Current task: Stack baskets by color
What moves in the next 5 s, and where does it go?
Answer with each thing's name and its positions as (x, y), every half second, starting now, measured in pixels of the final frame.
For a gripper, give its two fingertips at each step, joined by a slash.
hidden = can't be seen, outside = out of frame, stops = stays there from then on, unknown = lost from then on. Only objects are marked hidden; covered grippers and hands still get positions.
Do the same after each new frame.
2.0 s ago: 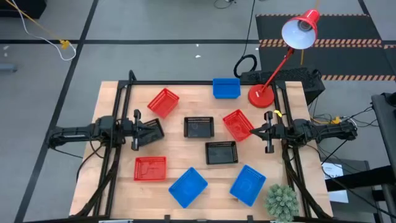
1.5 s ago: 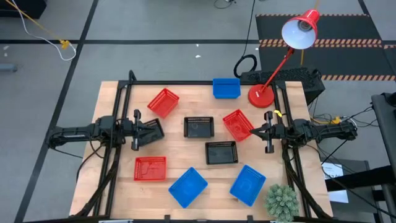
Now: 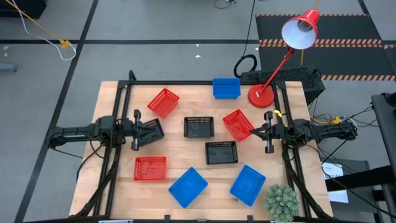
robot's left gripper: (156, 130)/(155, 131) (156, 130)/(155, 131) (156, 130)/(155, 131) (156, 130)/(155, 131) (156, 130)/(155, 131) (156, 130)/(155, 131) (156, 130)/(155, 131) (156, 130)/(155, 131) (150, 127)/(150, 127) (144, 115)/(144, 115) (158, 120)/(158, 120)
robot's right gripper: (250, 132)/(250, 132) (250, 132)/(250, 132) (250, 132)/(250, 132) (250, 132)/(250, 132) (251, 131)/(251, 131) (255, 125)/(255, 125) (257, 117)/(257, 117) (253, 114)/(253, 114) (248, 117)/(248, 117) (245, 119)/(245, 119) (242, 124)/(242, 124)

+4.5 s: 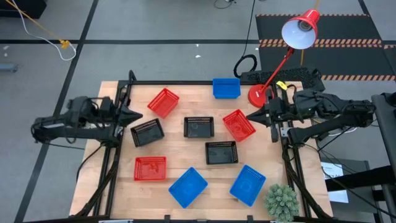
blue plastic basket: (248, 185) (248, 185) (248, 185) (248, 185) (248, 185) (248, 185) (248, 185) (251, 183) (252, 182) (252, 180) (256, 176)
robot's left gripper: (144, 115)/(144, 115) (158, 120)/(158, 120) (173, 142)/(173, 142) (177, 153)/(177, 153) (181, 159)/(180, 159) (183, 159)/(183, 160) (185, 157)/(185, 157) stops
robot's right gripper: (245, 119)/(245, 119) (242, 124)/(242, 124) (238, 150)/(238, 150) (244, 177)/(244, 177) (250, 196)/(250, 192) (255, 204)/(253, 197) (257, 202)/(253, 196) (255, 198)/(254, 197) (254, 198)/(252, 194) (255, 193)/(255, 192) (257, 189)/(257, 188)

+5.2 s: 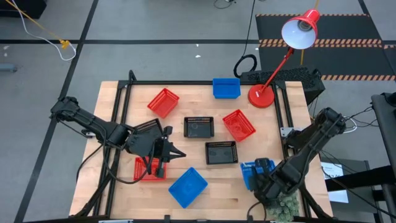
blue plastic basket: (258, 175) (256, 149) (246, 122) (239, 99) (233, 81) (230, 72) (228, 75) (227, 80) (227, 84) stops
robot's right gripper: (258, 185)/(258, 184) (254, 156)/(254, 156) (245, 131)/(245, 130) (237, 110)/(237, 110) (229, 92)/(229, 91) (225, 79)/(225, 79) (222, 84)/(222, 84) (222, 91)/(222, 90) stops

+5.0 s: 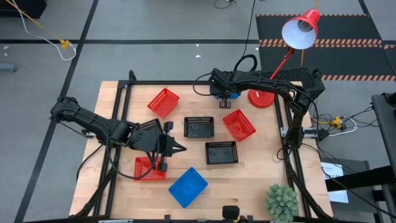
robot's left gripper: (187, 149)/(187, 150) (187, 149)/(187, 150) (187, 149)/(187, 150) (187, 149)/(187, 150) (187, 149)/(187, 150) (188, 148)/(187, 149) (188, 148)/(187, 149) (188, 148)/(187, 149) (187, 148)/(187, 148) (187, 132)/(188, 134) (175, 124)/(177, 128)
robot's right gripper: (221, 93)/(221, 92) (221, 92)/(221, 91) (223, 93)/(223, 92) (222, 92)/(222, 92) (225, 90)/(225, 89) (225, 93)/(225, 92) (225, 94)/(225, 93) (226, 95)/(226, 89) (223, 102)/(224, 95) (228, 132)/(228, 126) (231, 145)/(230, 138)

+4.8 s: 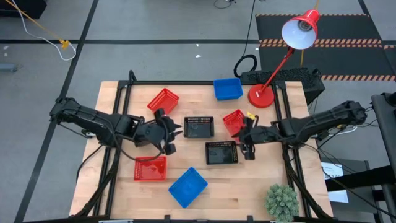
black plastic basket: (147, 133) (147, 133) (147, 133) (147, 133) (147, 133) (147, 133) (147, 133) (147, 132) (148, 132) (153, 130) (169, 123)
robot's left gripper: (181, 127)/(183, 131) (170, 117)/(172, 120) (169, 115)/(172, 118) (164, 110)/(171, 115) (165, 109)/(171, 113) (161, 122)/(166, 128) (153, 134)/(157, 141) (150, 136)/(153, 142) (152, 140)/(152, 140) (158, 140)/(158, 140) (172, 131)/(172, 131)

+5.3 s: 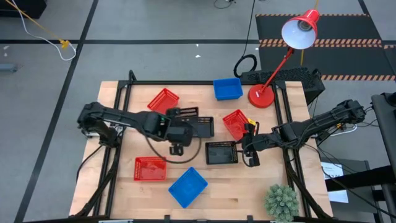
black plastic basket: (183, 120) (195, 120) (198, 121) (198, 123) (199, 125) stops
robot's left gripper: (185, 129)/(185, 130) (198, 128)/(198, 129) (201, 129)/(201, 130) (203, 131)/(203, 131) (201, 132)/(201, 132) (202, 131)/(202, 132) (204, 128)/(204, 135) (205, 131)/(205, 139) (205, 130)/(206, 138) (205, 132)/(205, 140) (208, 133)/(208, 141)
robot's right gripper: (236, 150)/(235, 144) (239, 149)/(238, 143) (242, 147)/(242, 141) (242, 147)/(242, 141) (242, 147)/(242, 141) (242, 147)/(242, 141) (242, 147)/(242, 141) (240, 142)/(241, 135) (241, 137)/(243, 131) (242, 140)/(243, 134) (245, 141)/(244, 137)

